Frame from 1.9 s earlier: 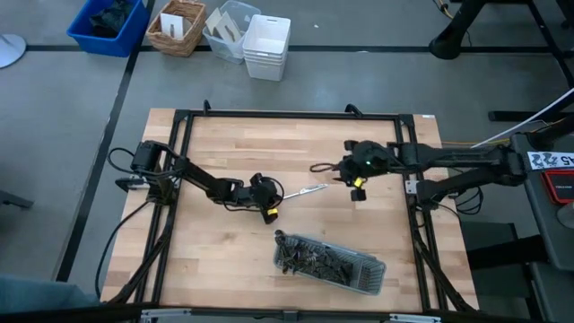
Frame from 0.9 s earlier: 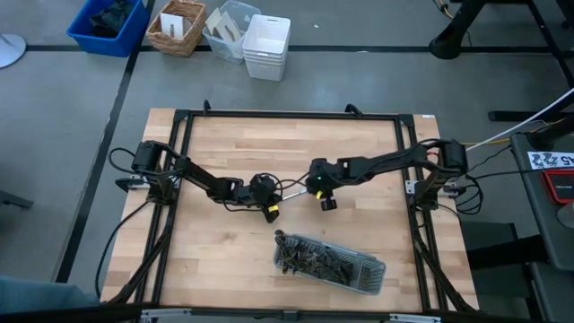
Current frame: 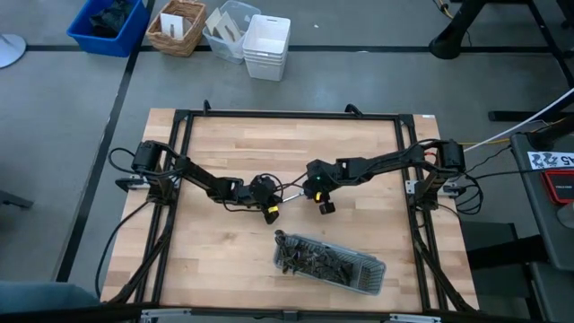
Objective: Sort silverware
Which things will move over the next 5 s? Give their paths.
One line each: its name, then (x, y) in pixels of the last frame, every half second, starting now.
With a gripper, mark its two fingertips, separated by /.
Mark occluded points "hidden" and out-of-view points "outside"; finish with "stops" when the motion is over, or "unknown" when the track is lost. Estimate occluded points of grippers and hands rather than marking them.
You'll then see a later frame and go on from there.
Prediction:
robot's right gripper: (308, 198)/(306, 192) (305, 202)/(303, 196) (303, 200)/(301, 193) (299, 205)/(296, 199) (299, 201)/(296, 194) (300, 201)/(298, 195) (303, 204)/(302, 202) (302, 206)/(301, 205) (293, 204)/(293, 203) (286, 201)/(286, 201) (291, 199)/(291, 198)

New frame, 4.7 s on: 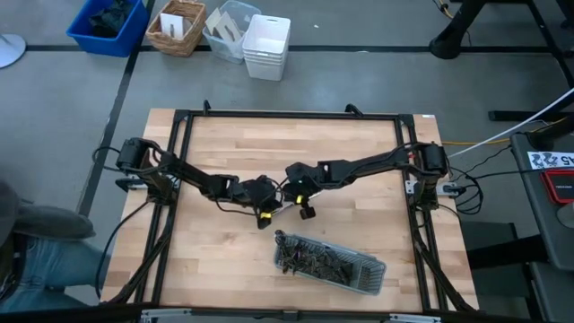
silver table knife: (292, 205) (292, 205) (291, 205) (291, 205) (291, 205) (291, 205) (290, 204) (283, 202) (258, 202) stops
robot's left gripper: (283, 206)/(283, 206) (275, 213)/(275, 213) (270, 216)/(270, 216) (272, 215)/(272, 216) (280, 200)/(280, 202) (279, 199)/(279, 206) (273, 200)/(274, 207) (264, 205)/(264, 208) (235, 209)/(236, 211) (238, 207)/(239, 212) (257, 203)/(258, 210)
robot's right gripper: (285, 201)/(285, 200) (292, 196)/(292, 196) (304, 183)/(303, 182) (327, 179)/(327, 178) (343, 168)/(343, 167) (354, 164)/(354, 163) (361, 163)/(361, 162) (362, 173)/(362, 172) (359, 175)/(359, 174) stops

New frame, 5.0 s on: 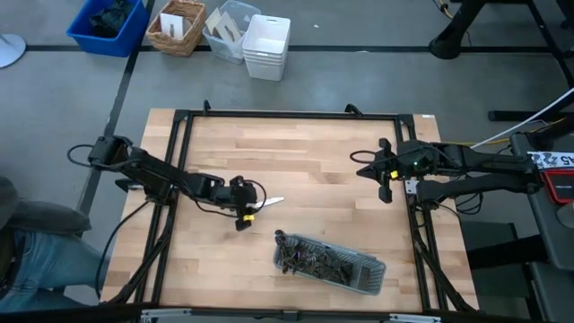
silver table knife: (255, 205) (256, 206) (256, 206) (255, 207) (255, 208) (260, 205) (269, 198) (278, 191) (283, 187) (288, 184) (289, 183)
robot's left gripper: (257, 203)/(258, 210) (254, 205)/(256, 212) (254, 207)/(254, 209) (254, 207)/(255, 209) (255, 208)/(255, 210) (259, 208)/(259, 210) (268, 198)/(269, 200) (279, 189)/(280, 191) (285, 184)/(285, 186) stops
robot's right gripper: (357, 174)/(357, 173) (357, 174)/(357, 173) (357, 174)/(357, 173) (357, 174)/(357, 173) (357, 177)/(357, 176) (353, 179)/(353, 178) (349, 184)/(349, 183) (344, 181)/(344, 180) (338, 179)/(338, 171) (320, 178)/(317, 167) (311, 178)/(308, 168)

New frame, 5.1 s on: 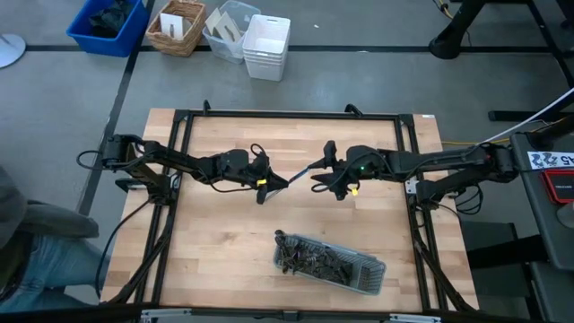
silver table knife: (289, 183) (289, 183) (289, 183) (289, 183) (289, 183) (290, 182) (291, 182) (292, 180) (300, 174) (317, 173) (339, 203)
robot's left gripper: (288, 184)/(288, 186) (288, 184)/(288, 186) (288, 184)/(288, 186) (288, 184)/(288, 186) (288, 184)/(288, 186) (288, 185)/(288, 186) (288, 184)/(288, 186) (289, 176)/(289, 178) (284, 172)/(284, 174) stops
robot's right gripper: (311, 177)/(308, 167) (309, 177)/(306, 167) (308, 173)/(305, 164) (308, 175)/(305, 166) (308, 174)/(306, 167) (308, 172)/(307, 170) (310, 176)/(310, 176) (310, 176)/(310, 176) (324, 169)/(324, 169) (345, 162)/(345, 162) (374, 192)/(374, 192)

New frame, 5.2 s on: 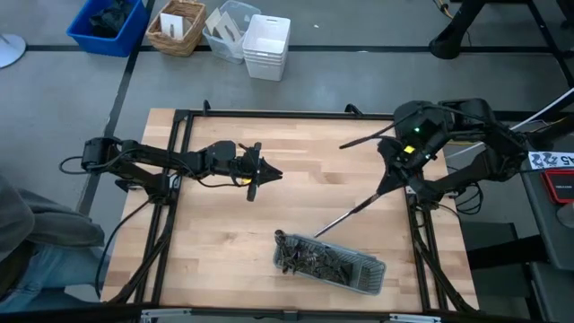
silver table knife: (348, 214) (364, 237) (365, 257) (353, 265) (345, 267) (333, 268) (325, 266) stops
robot's left gripper: (283, 174)/(282, 177) (282, 175)/(282, 178) (281, 176)/(281, 179) (280, 178)/(280, 180) (279, 179)/(279, 182) (278, 180)/(278, 182) (278, 180)/(278, 182) (279, 178)/(279, 181) (260, 167)/(259, 170) (235, 165)/(235, 168) (236, 167)/(236, 170)
robot's right gripper: (378, 195)/(378, 195) (386, 222)/(386, 222) (393, 255)/(393, 254) (384, 263)/(384, 263) (378, 252)/(378, 252) (370, 259)/(370, 259) (359, 267)/(359, 265) (357, 268)/(357, 263) (361, 244)/(360, 239) (395, 156)/(396, 150) (386, 168)/(386, 163)

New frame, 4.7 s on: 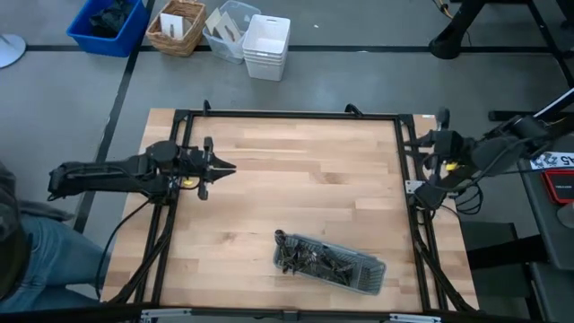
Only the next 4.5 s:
robot's right gripper: (397, 151)/(397, 146) (382, 176)/(382, 171) (371, 188)/(371, 183) (364, 196)/(364, 192) (362, 192)/(363, 188) (358, 186)/(359, 182) (355, 187)/(355, 183) stops

